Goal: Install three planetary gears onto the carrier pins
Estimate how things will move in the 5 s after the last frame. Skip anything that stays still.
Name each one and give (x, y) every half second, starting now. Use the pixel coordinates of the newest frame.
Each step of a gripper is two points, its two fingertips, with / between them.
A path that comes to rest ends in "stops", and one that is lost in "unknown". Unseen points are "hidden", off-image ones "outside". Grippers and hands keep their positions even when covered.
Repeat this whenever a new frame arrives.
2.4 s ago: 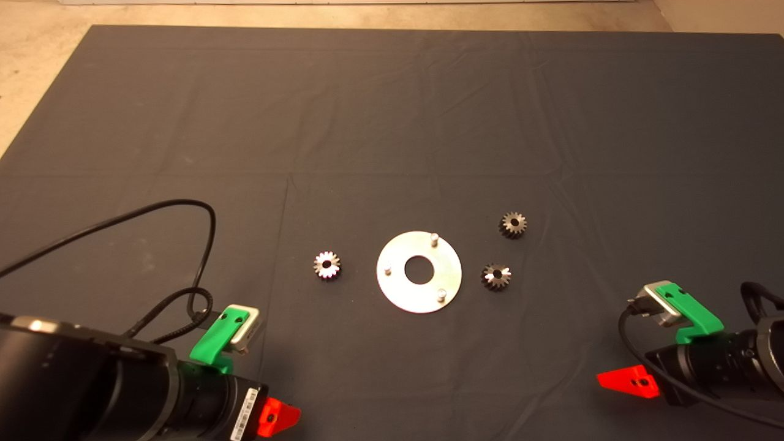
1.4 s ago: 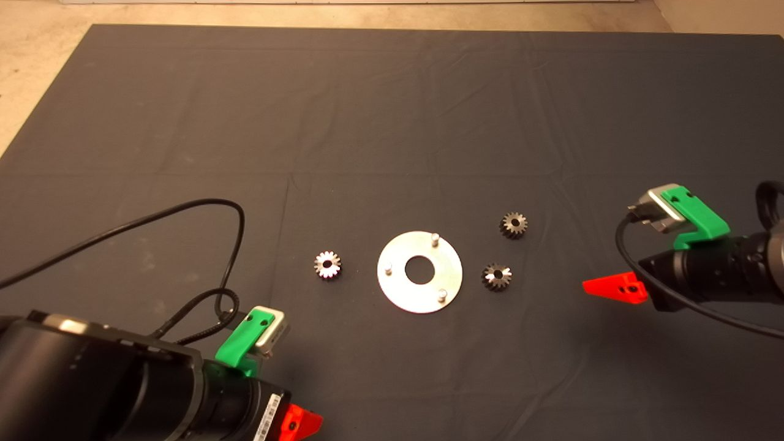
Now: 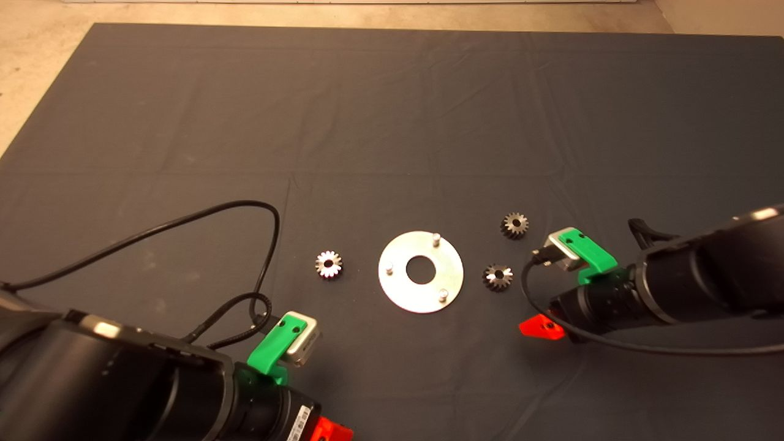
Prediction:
robot's left gripper: (285, 399)/(344, 429) (286, 399)/(346, 430) (289, 400)/(349, 431) (294, 402)/(353, 433) (295, 402)/(354, 433) (299, 402)/(358, 434) stops
robot's right gripper: (528, 328)/(578, 305) (494, 306)/(541, 282) (497, 294)/(544, 270) (486, 297)/(531, 273) (484, 293)/(524, 271) (482, 289)/(518, 270) (485, 297)/(514, 281) (489, 290)/(513, 277) (487, 286)/(507, 275) stops

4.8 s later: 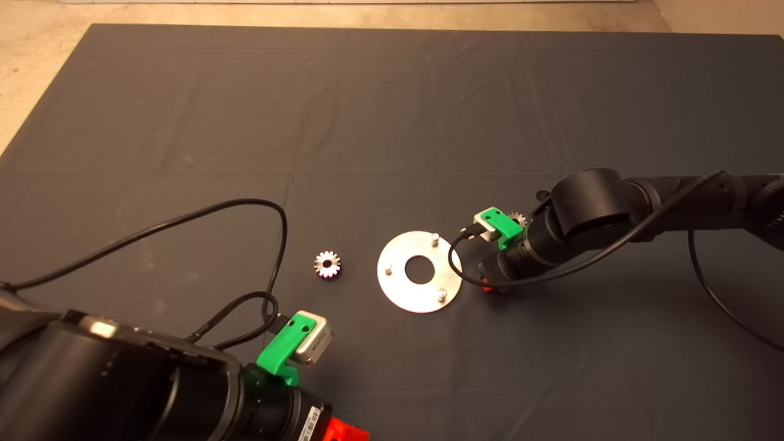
small metal gear: (494, 274) (485, 272) (472, 269) (461, 266) (458, 270) (454, 278) (451, 286) (450, 289) (450, 289) (441, 285) (438, 282)
robot's right gripper: (486, 283)/(503, 275) (479, 284)/(495, 275) (473, 276)/(487, 265) (454, 277)/(469, 264) (458, 289)/(472, 274) (452, 294)/(466, 279) (449, 304)/(461, 288) (448, 307)/(460, 291) (448, 305)/(460, 289) (439, 300)/(451, 284) (434, 297)/(445, 281)

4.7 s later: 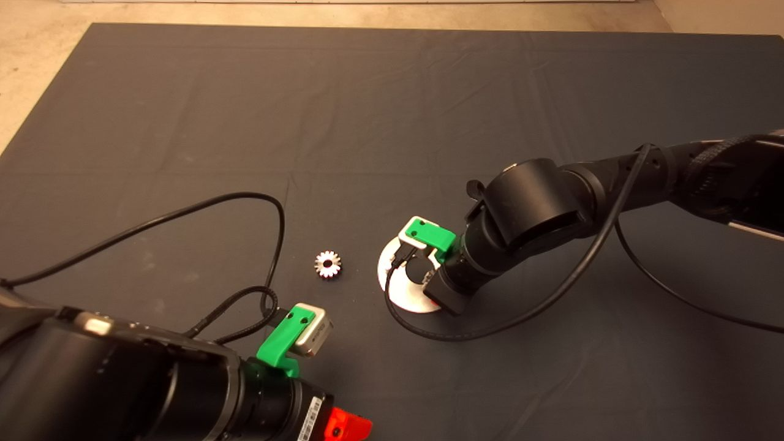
small metal gear: (439, 283) (437, 281) (439, 280) (448, 281) (452, 289) (452, 292) (449, 292) stops
robot's right gripper: (436, 298)/(447, 282) (434, 297)/(445, 280) (435, 297)/(445, 280) (448, 294)/(458, 278) (450, 301)/(460, 285) (450, 306)/(460, 290) (449, 307)/(459, 290) (443, 307)/(453, 291) stops

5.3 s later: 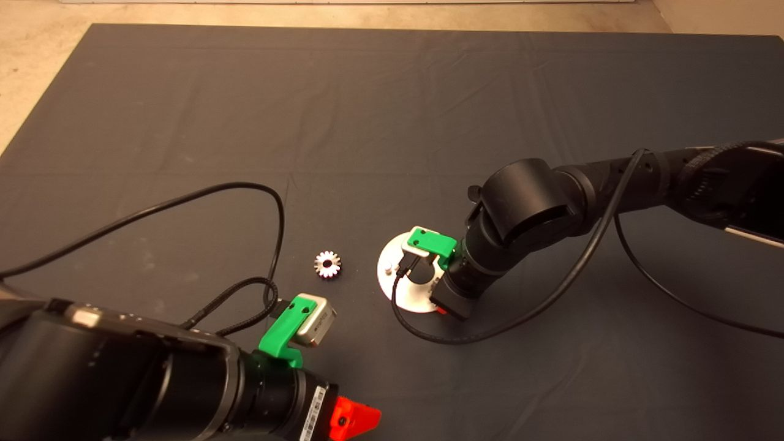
robot's left gripper: (312, 384)/(371, 410) (312, 384)/(371, 410) (312, 384)/(371, 410) (312, 384)/(371, 410) (312, 384)/(371, 410) (311, 384)/(371, 409) (308, 382)/(368, 407) (306, 382)/(365, 405) (306, 382)/(365, 405) (303, 381)/(363, 404) (300, 379)/(359, 400)

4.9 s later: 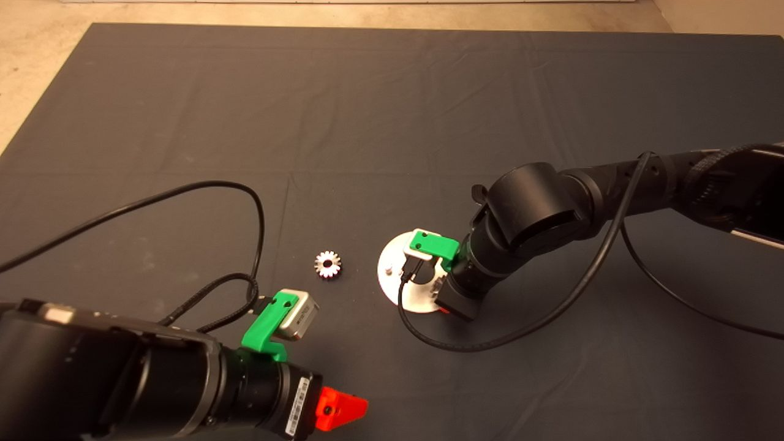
robot's right gripper: (446, 305)/(454, 288) (445, 306)/(453, 289) (445, 309)/(453, 291) (444, 310)/(452, 292) (444, 310)/(453, 292) (442, 316)/(452, 294) (440, 320)/(453, 290) (449, 289)/(468, 255) (503, 222)/(533, 192) (521, 223)/(557, 192) (523, 240)/(558, 211)

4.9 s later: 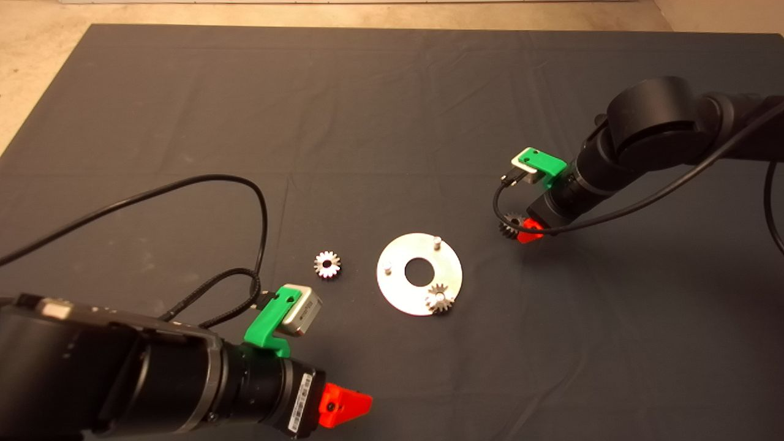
small metal gear: (513, 224) (513, 224) (513, 224) (513, 224) (513, 224) (513, 224) (513, 224) (512, 225) (504, 228) (490, 223) (467, 236)
robot's right gripper: (525, 239)/(561, 209) (508, 238)/(543, 213) (505, 235)/(539, 213) (506, 243)/(536, 224) (508, 238)/(533, 223) (508, 241)/(528, 228) (509, 236)/(525, 226) (510, 234)/(523, 226) (502, 238)/(514, 229) (471, 243)/(482, 230) (462, 255)/(472, 240)

